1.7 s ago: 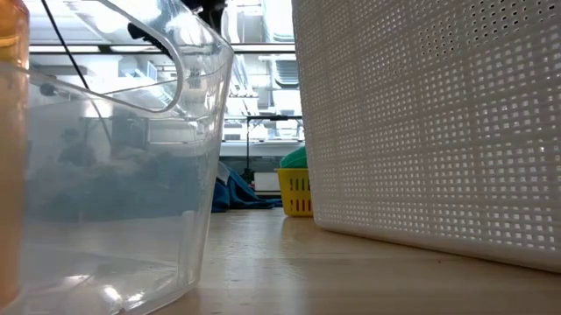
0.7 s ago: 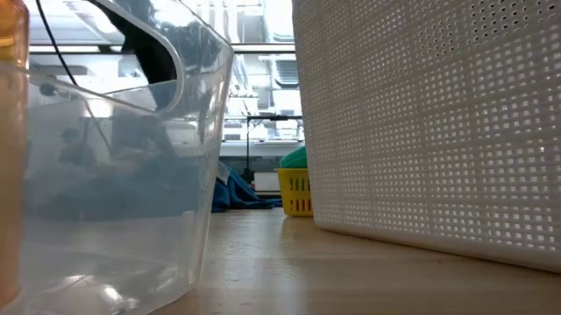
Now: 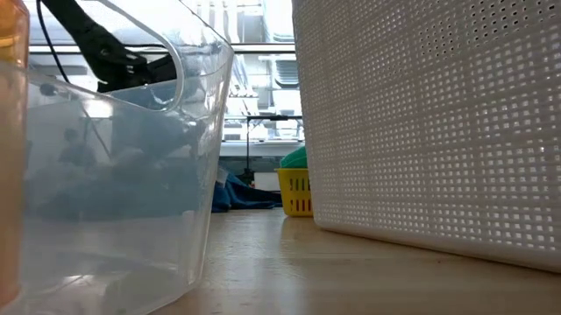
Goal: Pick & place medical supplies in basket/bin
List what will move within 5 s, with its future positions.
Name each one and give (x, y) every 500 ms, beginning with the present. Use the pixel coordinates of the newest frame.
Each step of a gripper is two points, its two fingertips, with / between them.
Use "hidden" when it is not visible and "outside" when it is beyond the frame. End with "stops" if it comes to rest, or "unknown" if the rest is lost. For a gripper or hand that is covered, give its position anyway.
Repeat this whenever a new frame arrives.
blue cloth: (182, 186) (181, 183) (180, 181) (179, 179) (178, 163) (176, 146) (175, 133) (175, 132) (178, 108) (180, 60) (172, 27)
robot's left gripper: (172, 195)/(209, 178) (166, 205)/(202, 187) (171, 203)/(191, 194) (185, 197)/(190, 195) (192, 178)/(199, 173) (197, 120)/(202, 112) (195, 98)/(198, 89) (192, 102)/(196, 93) (193, 100)/(197, 91) (207, 24)/(207, 13) outside

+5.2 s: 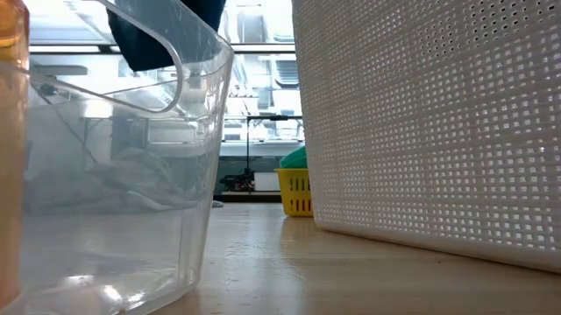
blue cloth: (167, 19) (221, 11) hidden hidden hidden hidden hidden hidden hidden hidden hidden

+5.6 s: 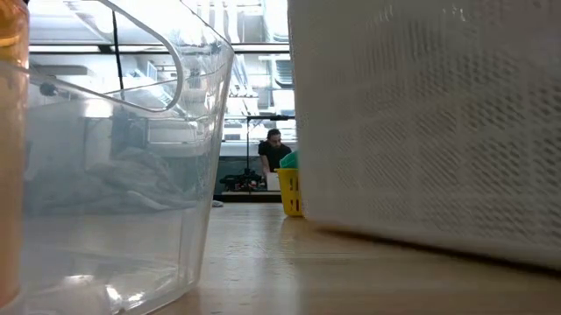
robot's left gripper: outside outside (210, 21)/outside (159, 54)/(186, 45) (121, 103)/(155, 103) (133, 149)/(167, 144) (137, 148)/(169, 143) (113, 142)/(149, 144) (107, 144)/(146, 149) (110, 179)/(150, 180) (107, 192)/(148, 192)

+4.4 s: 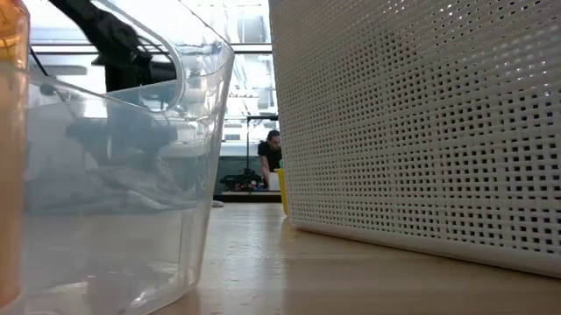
grey patterned hospital gown: (127, 186) (127, 188) (131, 189) (141, 188) (151, 187) (153, 187) (153, 187) (154, 187) (154, 186) (160, 180) (179, 153)
robot's left gripper: (108, 169)/(147, 172) (107, 194)/(148, 193) (112, 191)/(152, 189) (149, 166)/(182, 157) (150, 182)/(184, 173) (147, 200)/(181, 195) (140, 199)/(170, 197) (146, 200)/(161, 199) (152, 200)/(155, 200) (156, 195)/(158, 195) (182, 125)/(185, 123)

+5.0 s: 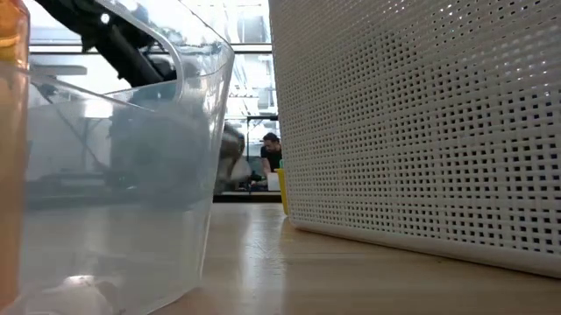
grey patterned hospital gown: (179, 153) (200, 88) (209, 81) (221, 62) (227, 40) (228, 26) hidden hidden hidden hidden hidden
robot's left gripper: (182, 125)/(185, 123) (199, 55)/(201, 53) (208, 6)/(208, 3) outside outside outside outside outside outside outside outside

